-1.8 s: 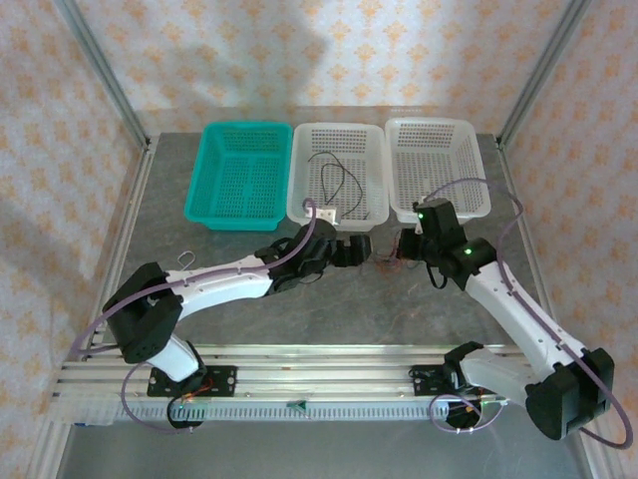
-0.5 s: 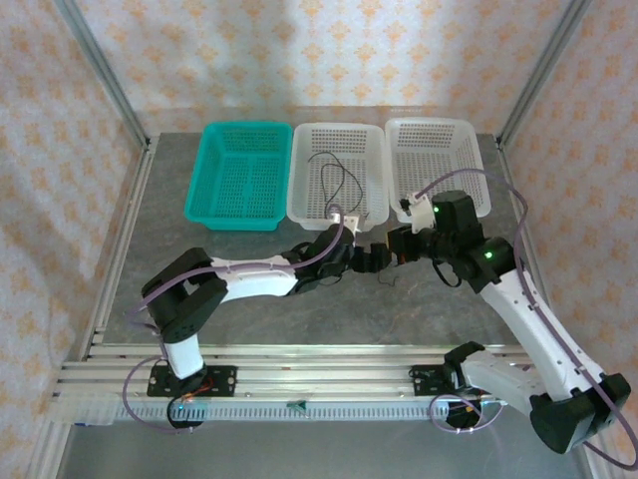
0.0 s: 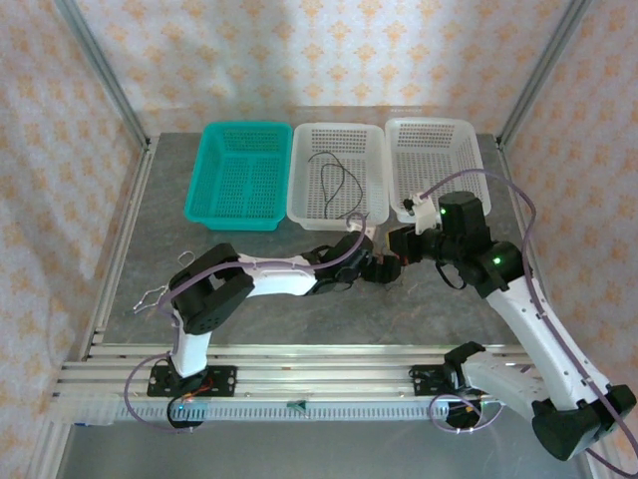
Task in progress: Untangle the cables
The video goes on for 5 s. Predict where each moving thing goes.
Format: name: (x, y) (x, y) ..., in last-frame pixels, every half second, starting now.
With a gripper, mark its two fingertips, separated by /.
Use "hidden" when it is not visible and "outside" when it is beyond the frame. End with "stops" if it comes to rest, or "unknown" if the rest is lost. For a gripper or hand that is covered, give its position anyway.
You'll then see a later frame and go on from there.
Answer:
thin red cable: (391, 254) (386, 215) (420, 197) (439, 186) (434, 166) (433, 172) (430, 180) (426, 184) stops
robot's left gripper: (366, 258)/(397, 263) (360, 265)/(390, 270) (359, 266)/(388, 271) (355, 240)/(388, 245) (342, 227)/(378, 234) (340, 213)/(378, 220) (339, 210)/(377, 216) (339, 227)/(375, 232) (332, 228)/(364, 227) (331, 234)/(364, 240) (360, 243)/(388, 247)
robot's right gripper: (388, 236)/(388, 236) (393, 216)/(393, 215) (434, 188)/(434, 187) (440, 175)/(440, 175) (434, 158)/(434, 158) (447, 145)/(447, 145) (440, 166)/(440, 166) (426, 177)/(428, 178) (414, 169)/(431, 178) (416, 168)/(430, 174) (425, 232)/(433, 236)

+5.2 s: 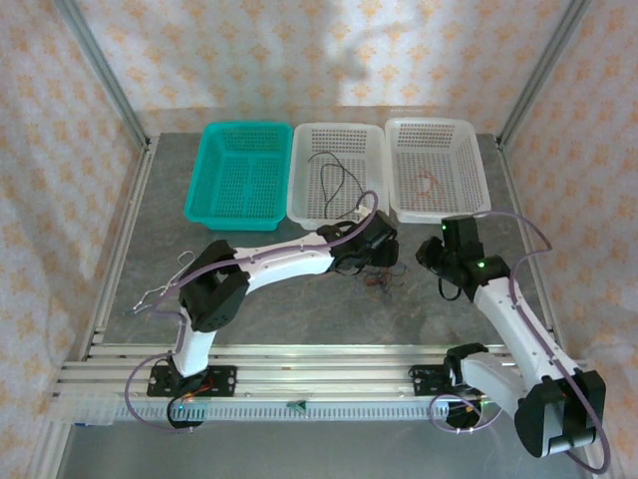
thin red cable: (384, 269) (384, 269) (384, 269) (382, 269) (377, 266) (373, 261) (369, 255) (364, 254) (362, 252) (361, 250) (361, 243)
thin black cable: (383, 275) (383, 275) (383, 275) (383, 275) (381, 274) (378, 270) (376, 266) (371, 265) (369, 265) stops
thin black cable: (381, 278) (381, 278) (381, 278) (381, 278) (380, 277) (376, 277) (370, 279) (367, 279) stops
thin blue cable: (381, 276) (381, 276) (381, 276) (381, 276) (379, 278) (375, 280) (369, 283) (365, 283) stops
robot's left gripper: (366, 248)/(390, 250) (369, 254)/(385, 255) (370, 252)/(384, 252) (371, 250)/(376, 250) (369, 248)/(369, 248) (372, 230)/(372, 230) (374, 234)/(374, 234) (363, 234)/(363, 234) (364, 232)/(364, 232) (368, 233)/(368, 233) (375, 222)/(375, 222)
robot's right gripper: (423, 252)/(430, 256) (431, 253)/(438, 259) (432, 252)/(439, 258) (433, 248)/(440, 254) (435, 243)/(443, 249) (432, 237)/(441, 243) (421, 233)/(439, 241) (393, 239)/(413, 241) (375, 241)/(402, 243) (368, 243)/(390, 246) (366, 248)/(381, 251)

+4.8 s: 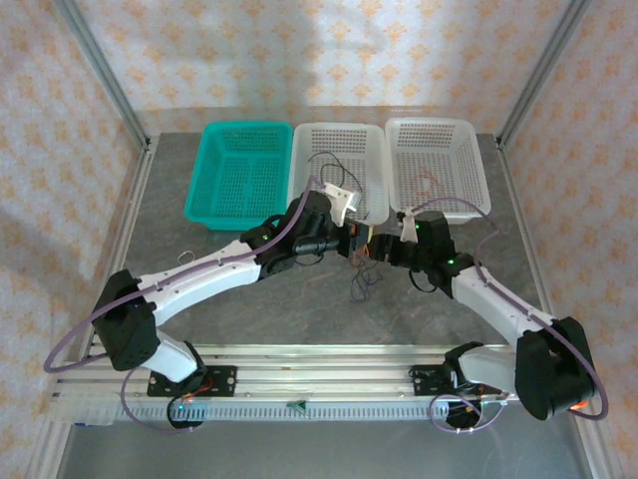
thin red cable: (361, 249) (361, 234) (361, 218) (363, 220) (371, 220) (374, 217) (372, 209) (365, 201) (361, 199) (362, 200) (356, 197)
robot's left gripper: (371, 230)/(371, 230) (376, 210)/(376, 210) (363, 197)/(363, 197) (366, 198)/(366, 198) (376, 201)/(377, 201) (380, 199)/(380, 199) (385, 191)/(385, 191) (374, 177)/(375, 177) (372, 173)/(373, 173) (368, 174)/(368, 174) (361, 171)/(361, 171)
robot's right gripper: (367, 245)/(384, 248) (370, 254)/(384, 258) (380, 250)/(402, 256) (376, 245)/(388, 245) (369, 246)/(377, 245) (363, 235)/(372, 235) (369, 242)/(378, 245) (376, 251)/(388, 255) (373, 243)/(389, 244) (389, 228)/(408, 230) (398, 184)/(425, 181)

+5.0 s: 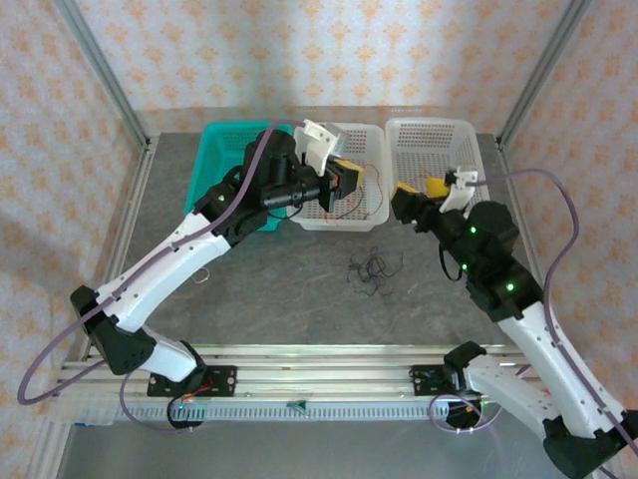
thin red cable: (356, 197) (349, 203) (344, 208) (347, 210) (348, 210) (384, 189) (436, 158) (434, 168) (432, 178) (430, 188) (429, 191)
robot's left gripper: (361, 171)/(361, 171) (354, 179)/(354, 179) (354, 187)/(354, 187) (356, 188)/(356, 188) (355, 187)/(356, 189) (316, 145)/(349, 161) (311, 165)/(348, 177) (331, 202)/(365, 213) (340, 224)/(372, 236) (342, 238)/(369, 248) (351, 248)/(378, 260)
robot's right gripper: (398, 185)/(426, 181) (383, 180)/(407, 173) (368, 195)/(382, 178) (359, 199)/(362, 193) (365, 195)/(366, 195) (398, 175)/(398, 175) (451, 140)/(451, 140) (449, 142)/(449, 142) (437, 168)/(437, 168) (428, 170)/(443, 178) (420, 178)/(436, 185)

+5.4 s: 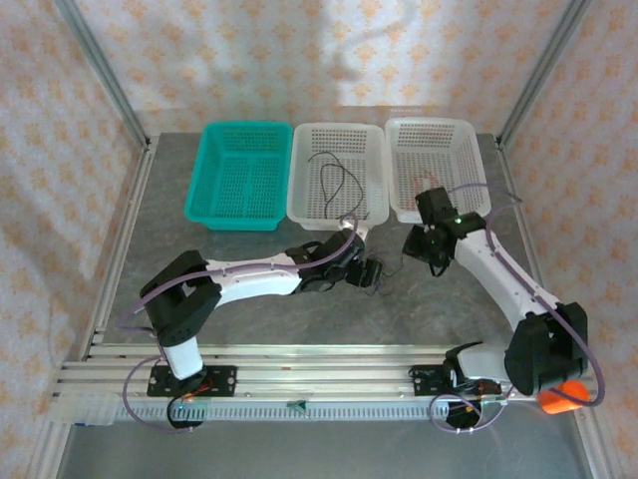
thin black cable: (376, 268) (376, 268) (376, 268) (376, 268) (377, 268) (379, 264) (381, 252) (383, 242) (382, 232) (377, 225) (380, 213)
thin black cable: (371, 272) (371, 272) (371, 272) (371, 272) (371, 272) (372, 271) (373, 267) (374, 263) (373, 258) (369, 260) (364, 259)
thin blue cable: (370, 276) (370, 276) (370, 276) (370, 276) (370, 276) (372, 273) (375, 269) (378, 265) (379, 258) (370, 259) (366, 256)
robot's left gripper: (350, 257)/(376, 267) (350, 263)/(375, 270) (347, 268)/(372, 274) (346, 268)/(372, 275) (343, 268)/(370, 274) (341, 268)/(370, 275) (341, 268)/(369, 275) (332, 270)/(361, 275) (340, 244)/(369, 253) (354, 237)/(377, 242) (351, 239)/(374, 242)
robot's right gripper: (411, 249)/(427, 255) (398, 267)/(408, 272) (395, 265)/(403, 270) (394, 268)/(402, 273) (400, 271)/(400, 272) (399, 255)/(399, 255) (411, 220)/(411, 220) (411, 205)/(411, 205) (393, 209)/(393, 209) (384, 209)/(384, 209) (392, 188)/(392, 188)

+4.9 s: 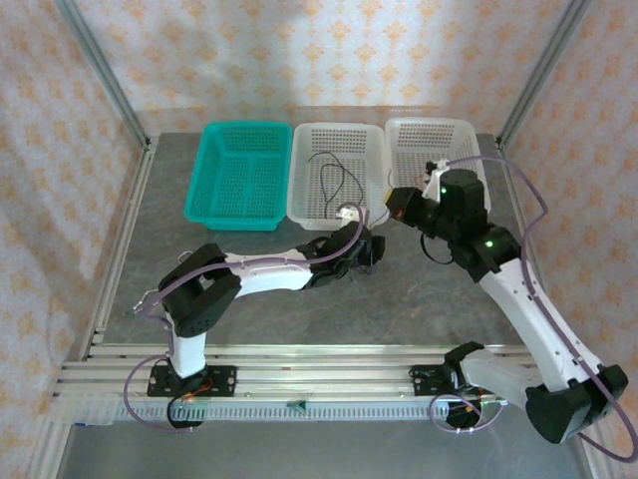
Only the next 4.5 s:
thin black cable: (377, 216) (392, 202) (408, 188) (415, 179) (388, 184) (369, 188) (360, 186) (346, 167) (332, 148) (328, 137)
thin blue cable: (365, 257) (370, 252) (376, 247) (375, 244) (353, 251) (339, 256) stops
robot's left gripper: (355, 235)/(378, 238) (338, 254)/(361, 257) (329, 253)/(360, 257) (318, 219)/(351, 220) (327, 186)/(355, 193) (339, 194)/(361, 206) (353, 202)/(365, 209) (361, 206)/(361, 206) (353, 185)/(353, 185) (333, 144)/(333, 144)
robot's right gripper: (388, 196)/(388, 197) (404, 165)/(404, 165) (430, 159)/(430, 159) (436, 150)/(436, 150) (407, 151)/(407, 151) (381, 161)/(382, 161) (372, 167)/(372, 167) (372, 168)/(372, 168) (376, 149)/(395, 149) (402, 164)/(428, 167)

